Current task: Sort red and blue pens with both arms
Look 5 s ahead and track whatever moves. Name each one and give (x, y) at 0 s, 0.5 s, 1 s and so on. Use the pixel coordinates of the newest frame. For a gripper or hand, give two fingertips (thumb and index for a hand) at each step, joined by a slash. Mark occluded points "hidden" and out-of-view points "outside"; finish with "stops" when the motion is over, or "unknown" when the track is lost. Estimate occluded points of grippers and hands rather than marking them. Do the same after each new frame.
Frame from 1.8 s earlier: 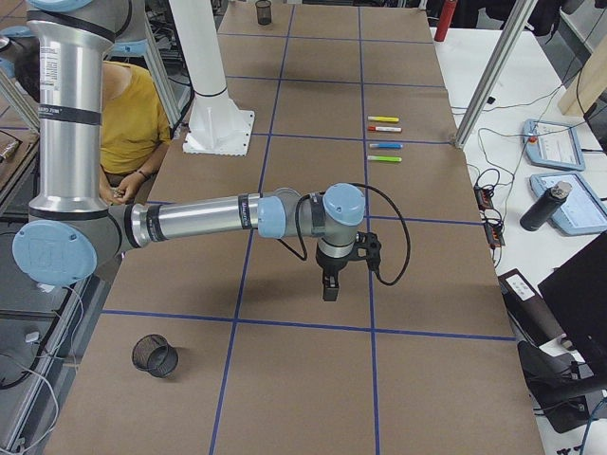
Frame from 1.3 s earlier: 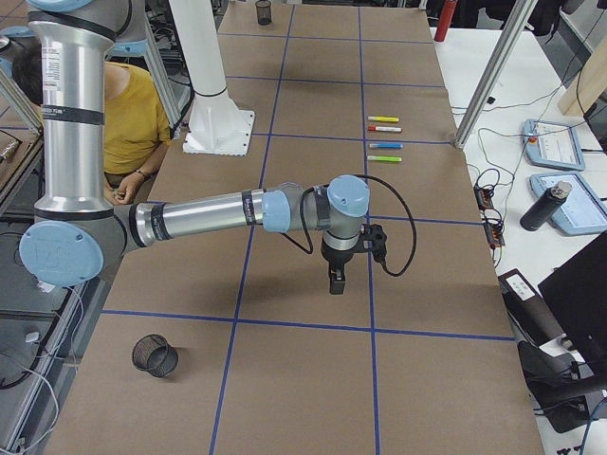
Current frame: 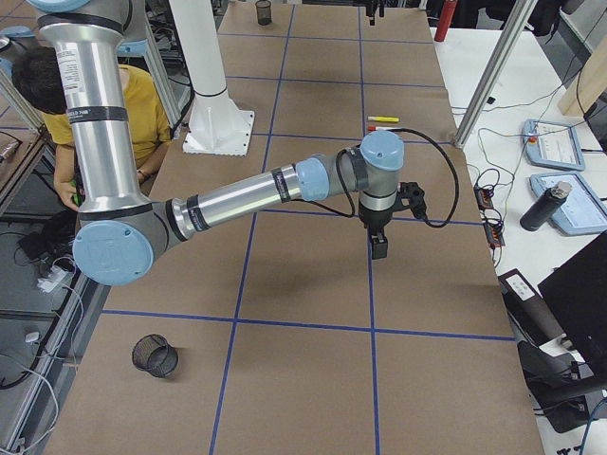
hand on the left: (78, 199)/(79, 210) (79, 196)/(80, 210) (81, 195)/(82, 211) (84, 197)/(86, 214) (85, 198)/(88, 216) (85, 199)/(89, 217) (88, 196)/(88, 211) (91, 192)/(87, 202) (95, 182)/(94, 191) (100, 173)/(101, 180) (105, 171)/(106, 179)
robot's left gripper: (381, 20)/(372, 27) (376, 60)/(368, 67) (380, 84)/(374, 93) (377, 105)/(375, 116) (374, 117)/(373, 129) (372, 124)/(370, 134) stops

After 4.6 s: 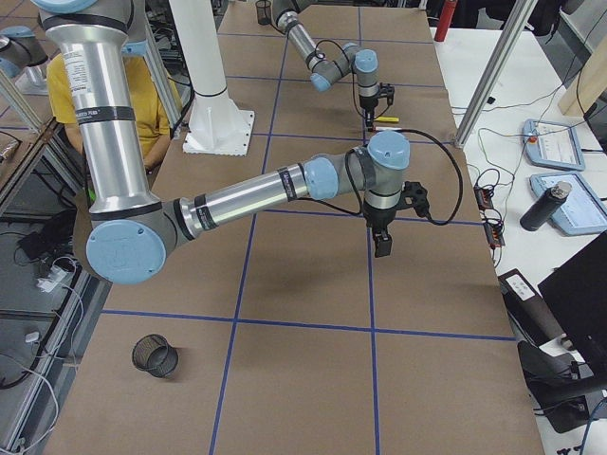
white pen with red cap: (384, 129) (386, 127) (384, 107) (381, 78) (374, 32) hidden hidden hidden hidden hidden hidden
hand on the left: (101, 171)/(102, 178) (107, 171)/(108, 179) (111, 173)/(111, 180) stops
robot's left gripper: (371, 128)/(371, 132) (373, 127)/(372, 130) (373, 115)/(373, 117) (367, 76)/(366, 79) (361, 26)/(359, 29) outside outside outside outside outside outside
robot's right gripper: (371, 228)/(379, 255) (371, 228)/(379, 255) (371, 228)/(379, 255) (371, 227)/(379, 255) (370, 228)/(379, 255) (370, 228)/(379, 255) (374, 233)/(383, 261) (378, 230)/(385, 258) (378, 225)/(386, 252) (377, 220)/(385, 248) (377, 217)/(385, 244)

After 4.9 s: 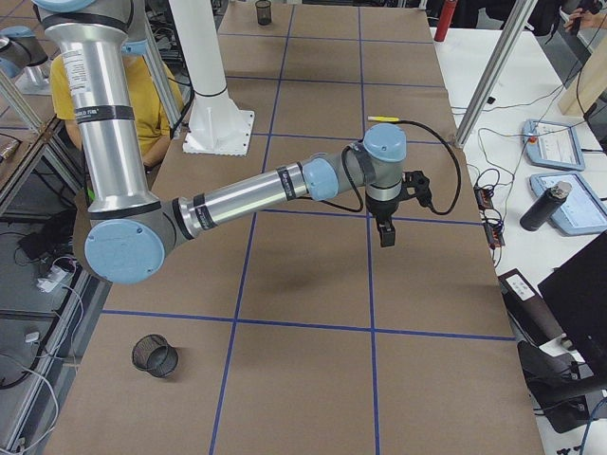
robot's right gripper: (377, 218)/(385, 245) (376, 215)/(384, 242) (376, 213)/(384, 240) (376, 211)/(384, 238) (376, 210)/(385, 238) (376, 209)/(384, 236) (375, 207)/(382, 233) (372, 203)/(379, 229) (373, 174)/(376, 197) (380, 147)/(379, 166) (384, 125)/(383, 141)

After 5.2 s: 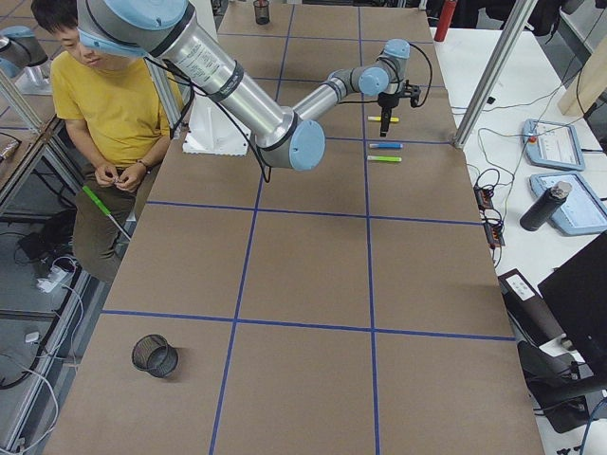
blue pen: (385, 145) (385, 145) (385, 145) (385, 145) (385, 145) (385, 145) (385, 145) (385, 145) (386, 142) (393, 130) (402, 136)
robot's right gripper: (384, 122)/(383, 137) (381, 126)/(381, 140) (378, 135)/(378, 145) (375, 142)/(375, 148) (374, 144)/(374, 149) (373, 145)/(373, 150) (373, 145)/(373, 150) (372, 145)/(372, 149) (372, 144)/(372, 147) (380, 129)/(380, 132) (393, 119)/(392, 123)

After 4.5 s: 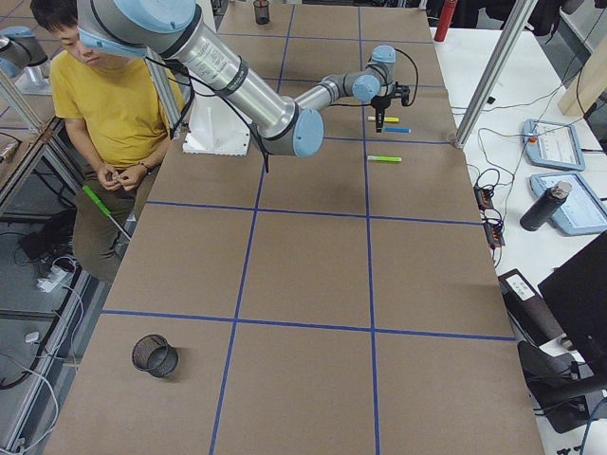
blue pen: (393, 130) (402, 136) (411, 142) (408, 172) (396, 212) (333, 265) (271, 319) (213, 333) (175, 317) (159, 309) (155, 319)
robot's right gripper: (379, 130)/(379, 133) (392, 119)/(392, 122) (394, 136)/(394, 139) (391, 169)/(391, 174) (375, 214)/(376, 220) (329, 272)/(329, 278) (248, 316)/(245, 323) (189, 315)/(184, 320) (169, 289)/(163, 292) (152, 281)/(147, 282) (149, 288)/(144, 289)

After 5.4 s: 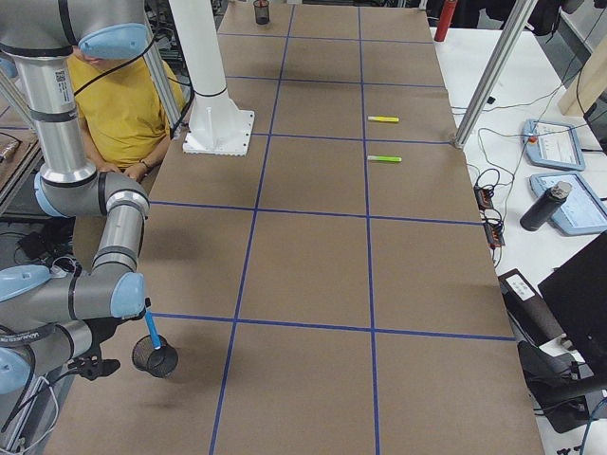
blue pen: (152, 327) (152, 332) (153, 338) (153, 346) (153, 353) stops
robot's right gripper: (150, 300)/(145, 301) (151, 307)/(146, 308) (154, 309)/(142, 310) (158, 313)/(131, 318) (159, 330)/(131, 339) (171, 345)/(141, 359) (195, 354)/(165, 376) (225, 351)/(198, 382) (269, 332)/(253, 368) (306, 306)/(299, 342) (326, 287)/(326, 319)

